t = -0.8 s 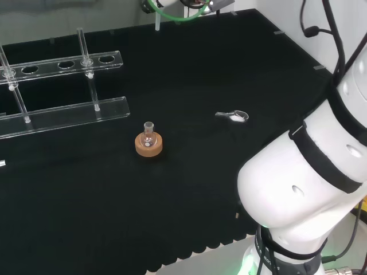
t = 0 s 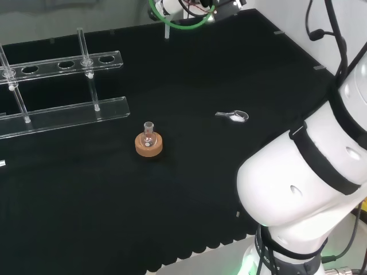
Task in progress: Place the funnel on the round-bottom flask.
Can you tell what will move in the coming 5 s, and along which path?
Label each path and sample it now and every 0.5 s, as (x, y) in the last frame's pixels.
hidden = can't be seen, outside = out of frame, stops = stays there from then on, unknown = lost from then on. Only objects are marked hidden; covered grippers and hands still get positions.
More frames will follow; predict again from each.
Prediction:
translucent plastic funnel: (166, 11) (165, 34) (165, 57) (153, 78) (145, 90) (154, 93) (151, 96) (148, 100) (146, 103) (148, 103) (150, 107)
robot's hand: (165, 5) (169, 24) (173, 62) (149, 81) (144, 93) (154, 94) (153, 94) (145, 100) (144, 105) (149, 105) (152, 107)

